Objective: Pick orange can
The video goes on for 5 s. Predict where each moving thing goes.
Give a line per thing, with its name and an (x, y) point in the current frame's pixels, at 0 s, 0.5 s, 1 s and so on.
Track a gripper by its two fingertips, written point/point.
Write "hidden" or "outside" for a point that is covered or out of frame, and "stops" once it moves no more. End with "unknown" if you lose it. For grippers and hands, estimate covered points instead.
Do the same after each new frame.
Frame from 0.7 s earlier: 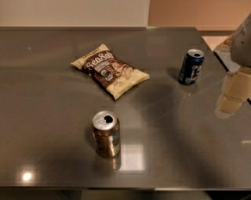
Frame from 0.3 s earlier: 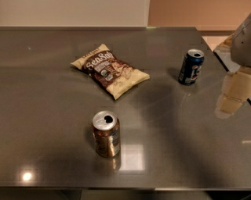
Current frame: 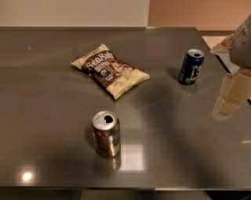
orange can: (107, 134) (107, 134) (107, 134) (107, 134) (107, 134) (107, 134) (107, 134) (107, 134) (108, 129) (111, 120) (118, 103)
robot gripper: (218, 117)/(212, 51) (199, 127)/(191, 57) (174, 138)/(167, 67) (149, 148)/(145, 77) (131, 155)/(128, 85) (121, 163)/(119, 92) (113, 164)/(111, 99) (105, 154)/(104, 111) (103, 139)/(102, 114) (106, 128)/(106, 104) (113, 109)/(115, 84)

